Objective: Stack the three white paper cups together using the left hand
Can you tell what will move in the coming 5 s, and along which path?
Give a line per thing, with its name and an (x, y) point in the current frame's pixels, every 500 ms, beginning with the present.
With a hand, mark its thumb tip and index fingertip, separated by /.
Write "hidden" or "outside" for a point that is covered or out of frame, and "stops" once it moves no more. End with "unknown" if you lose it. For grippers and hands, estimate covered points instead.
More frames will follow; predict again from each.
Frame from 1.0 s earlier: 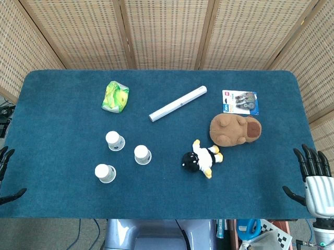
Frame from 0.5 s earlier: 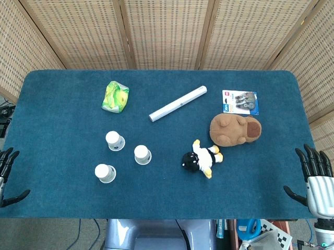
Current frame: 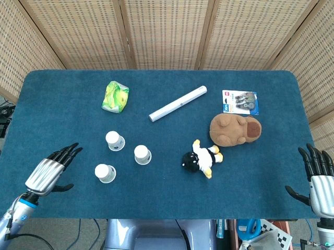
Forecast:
white paper cup: (105, 173) (105, 173) (106, 172) (110, 164) (121, 152) (132, 149) (139, 150) (142, 154) stops
left robot hand: (73, 185)/(82, 148) (93, 184)/(104, 158) (99, 179)/(107, 160) (103, 169)/(110, 153) (113, 158)/(120, 141) (125, 154)/(132, 137) (131, 154)/(138, 135) (125, 152)/(135, 122) (108, 146)/(115, 117) (109, 146)/(114, 121) (112, 143)/(116, 125)
right robot hand: (286, 186)/(299, 148) (289, 185)/(303, 146) (291, 184)/(306, 145) (293, 185)/(309, 147) (296, 187)/(312, 148) (296, 186)/(312, 147) (297, 185)/(313, 147) (296, 186)/(313, 147) (294, 186)/(309, 148) stops

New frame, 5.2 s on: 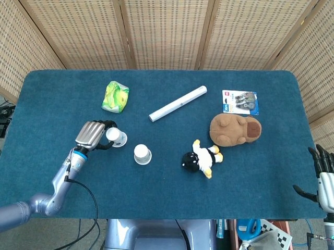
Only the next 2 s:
white paper cup: (117, 137) (125, 142) (134, 147) (138, 149) (142, 153)
left robot hand: (113, 142)/(116, 127) (120, 148)/(125, 131) (129, 153)/(135, 137) (133, 155)/(139, 139) (127, 149)/(135, 117)

